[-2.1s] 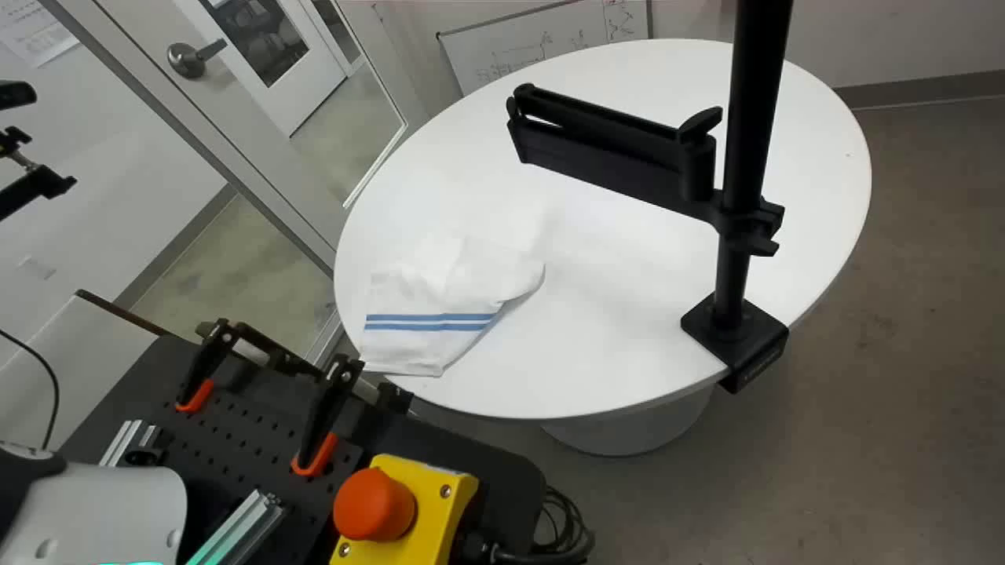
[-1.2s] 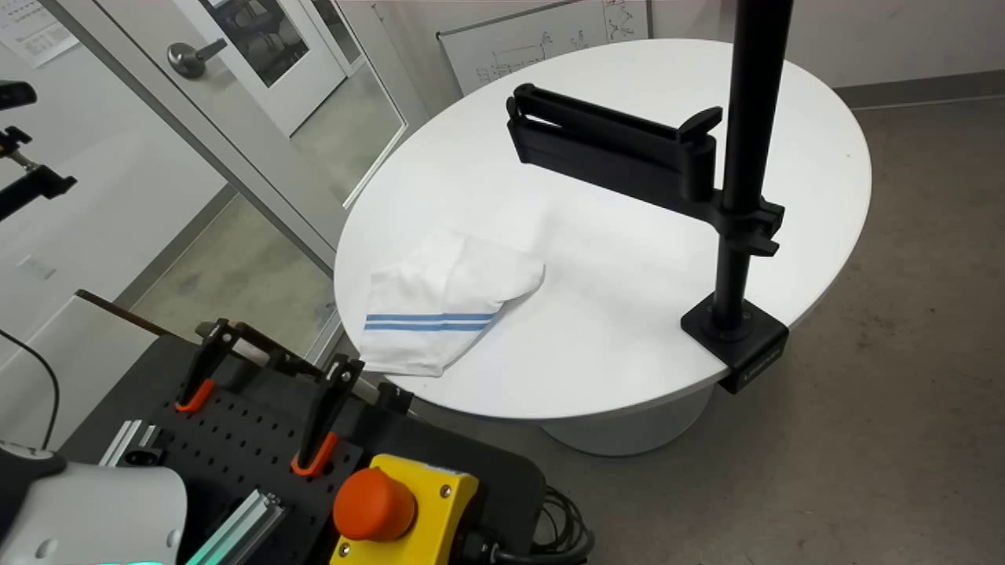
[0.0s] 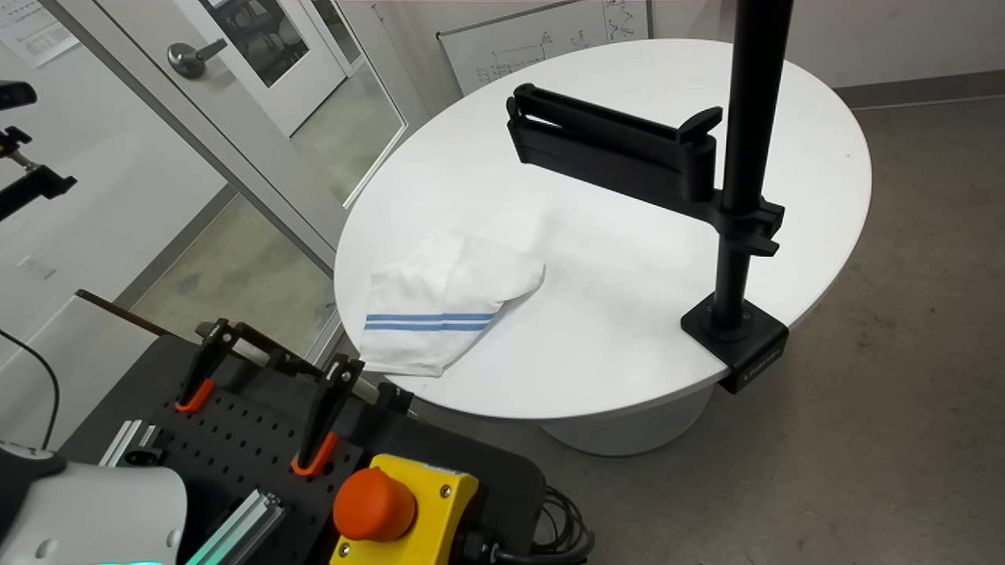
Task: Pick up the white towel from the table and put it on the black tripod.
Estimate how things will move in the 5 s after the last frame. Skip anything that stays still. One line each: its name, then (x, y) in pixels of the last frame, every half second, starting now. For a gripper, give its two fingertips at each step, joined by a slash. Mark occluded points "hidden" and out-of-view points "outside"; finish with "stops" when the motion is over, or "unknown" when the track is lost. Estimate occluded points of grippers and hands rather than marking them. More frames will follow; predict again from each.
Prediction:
gripper: outside outside (206, 2)/(147, 28) (340, 83)/(281, 103) (410, 135)/(356, 147) (435, 194)/(384, 201) (450, 222)/(402, 229) (457, 222)/(409, 229) (441, 240)/(394, 244) (443, 266)/(396, 270) (454, 274)/(408, 281)

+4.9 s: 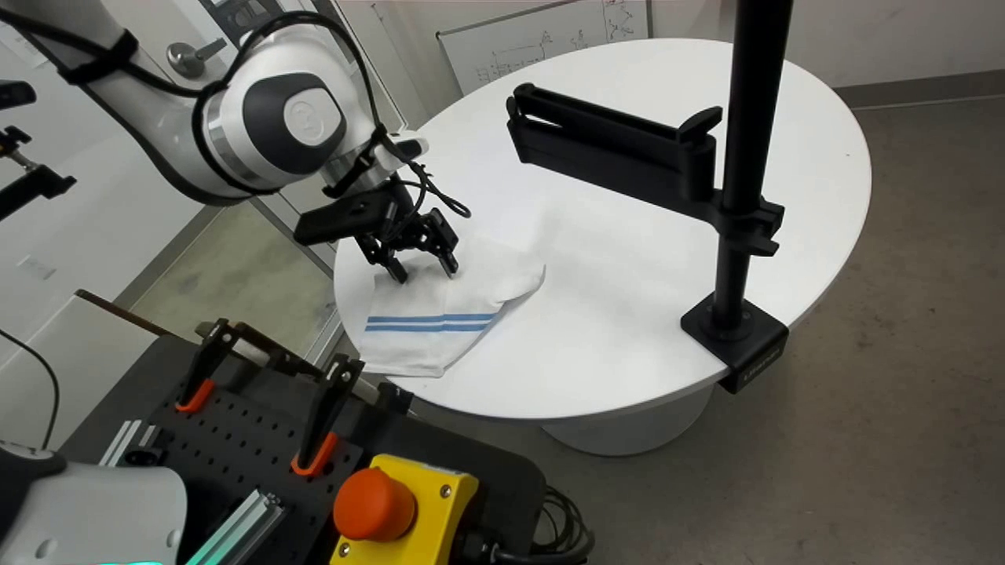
white towel with blue stripes: (444, 298) (445, 299) (445, 300) (445, 301) (434, 289) (423, 277) (429, 234) (449, 186) (448, 146) (473, 102) (498, 58)
gripper: (452, 273)/(406, 280) (460, 282)/(416, 292) (453, 294)/(434, 299) (447, 294)/(444, 295) (445, 271)/(441, 272) (410, 252)/(406, 253) (405, 207)/(401, 208) (420, 157)/(416, 159) (412, 114)/(408, 116) (408, 11)/(404, 14) outside

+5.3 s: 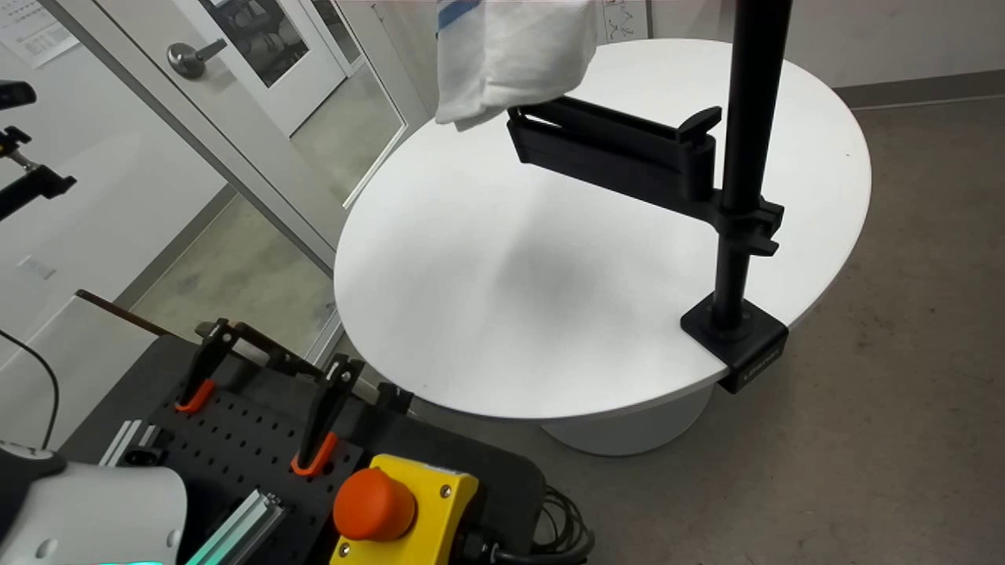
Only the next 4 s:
white towel with blue stripes: (515, 28) (562, 65) (574, 88) (576, 109) (579, 129) stops
gripper: outside (540, 9)/(535, 11) (557, 63)/(553, 65) (571, 88)/(566, 90) (592, 85)/(556, 98) (603, 67)/(545, 91) (599, 38)/(540, 67) outside/(496, 28) outside/(427, 30)

